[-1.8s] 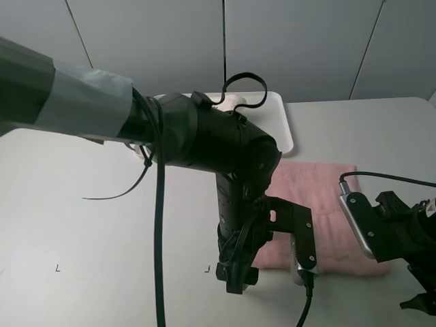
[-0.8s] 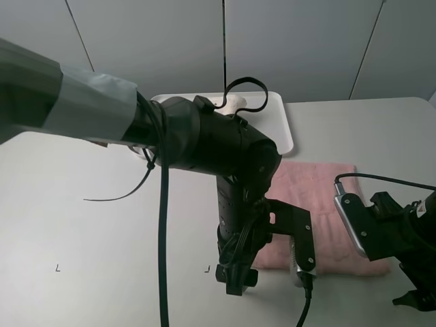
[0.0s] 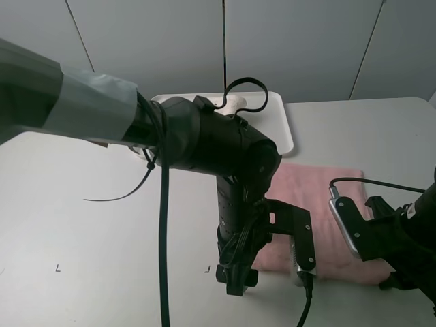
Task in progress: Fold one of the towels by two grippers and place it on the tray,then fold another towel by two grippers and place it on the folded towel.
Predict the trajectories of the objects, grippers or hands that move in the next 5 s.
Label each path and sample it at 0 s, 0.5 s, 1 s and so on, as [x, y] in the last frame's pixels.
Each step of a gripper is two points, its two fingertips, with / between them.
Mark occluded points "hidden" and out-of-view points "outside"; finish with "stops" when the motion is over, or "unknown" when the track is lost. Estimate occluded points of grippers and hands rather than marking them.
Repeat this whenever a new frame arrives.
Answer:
pink towel: [315, 222] [314, 223] [314, 222] [312, 218] [307, 201] [305, 189] [306, 186] [310, 180] [312, 181] stops
left gripper: [245, 266]/[248, 268] [247, 265]/[249, 267] [247, 257]/[249, 259] [246, 241]/[249, 244] [246, 207]/[249, 209] [247, 173]/[250, 174] [250, 155]/[254, 157] [253, 147]/[257, 149] [237, 145]/[255, 152] [220, 142]/[252, 156] [219, 147]/[259, 164]
right gripper: [380, 256]/[379, 285] [371, 263]/[371, 267] [369, 256]/[370, 260] [366, 244]/[367, 247] [361, 217]/[360, 220] [355, 194]/[354, 198] [348, 180]/[347, 183] [362, 169]/[362, 173] [351, 166]/[374, 166] [338, 164]/[384, 160] [354, 162]/[410, 155]

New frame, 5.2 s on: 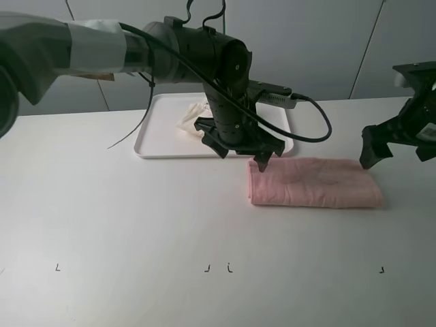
left gripper: [223, 158]/[262, 172] [221, 170]/[259, 182] [218, 177]/[256, 189] [217, 178]/[255, 190] stops
right gripper: [364, 169]/[422, 161] [357, 179]/[410, 173] [349, 182]/[400, 176] [350, 188]/[398, 183] [354, 184]/[398, 188] [348, 183]/[391, 185] [351, 187]/[393, 182] [351, 189]/[385, 187] [351, 189]/[376, 187] [351, 189]/[369, 185] [349, 188]/[361, 184]

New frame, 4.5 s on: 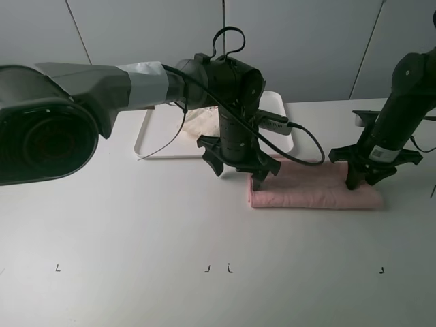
pink towel: [313, 185] [311, 186] [309, 188] [298, 187] [286, 186] [275, 185] [272, 184] [271, 182] [271, 181] [269, 181] [267, 181]
left gripper: [219, 176]/[255, 191] [217, 177]/[253, 192] [215, 178]/[251, 193] [212, 178]/[248, 193] [210, 178]/[246, 193] [207, 178]/[244, 193] [207, 178]/[244, 193] [208, 179]/[245, 192] [210, 180]/[247, 191] [210, 177]/[247, 188] [217, 168]/[253, 176]
right gripper: [351, 189]/[369, 185] [349, 188]/[361, 184] [347, 187]/[353, 184] [327, 181]/[331, 180] [304, 173]/[307, 176] [285, 166]/[287, 170] [280, 161]/[282, 167] [280, 161]/[282, 166] [281, 161]/[283, 165] [274, 163]/[276, 168] [272, 163]/[275, 168]

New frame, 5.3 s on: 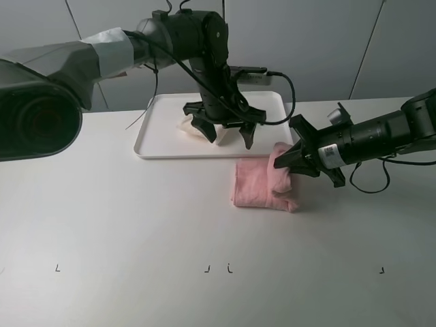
pink towel: [266, 181] [265, 181] [265, 179] [265, 179] [263, 176] [261, 173] [270, 153] [276, 100] [216, 59] [184, 80] [198, 107]
left gripper: [212, 142]/[248, 149] [211, 136]/[247, 142] [205, 133]/[241, 137] [208, 133]/[243, 137] [211, 134]/[246, 138] [214, 135]/[248, 139] [209, 128]/[244, 134] [178, 123]/[215, 132] [164, 130]/[202, 140] stops
right gripper: [274, 163]/[275, 168] [255, 150]/[269, 171] [275, 149]/[291, 171] [284, 166]/[300, 184] [281, 166]/[291, 179] [278, 167]/[281, 173] [285, 143]/[286, 148] [289, 89]/[290, 93] [227, 46]/[229, 51] [195, 65]/[196, 69] [207, 99]/[211, 104]

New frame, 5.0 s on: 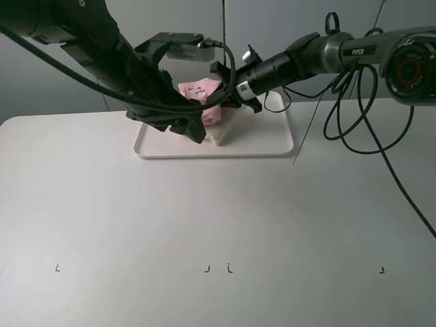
left gripper: [163, 131]/[200, 143] [163, 131]/[200, 143] [148, 123]/[186, 132] [77, 95]/[112, 96] [0, 95]/[10, 95] outside outside outside outside outside outside
right gripper: [206, 101]/[208, 105] [215, 84]/[237, 90] [230, 68]/[270, 73] [276, 64]/[325, 60] [360, 97]/[418, 87] outside outside outside outside outside outside

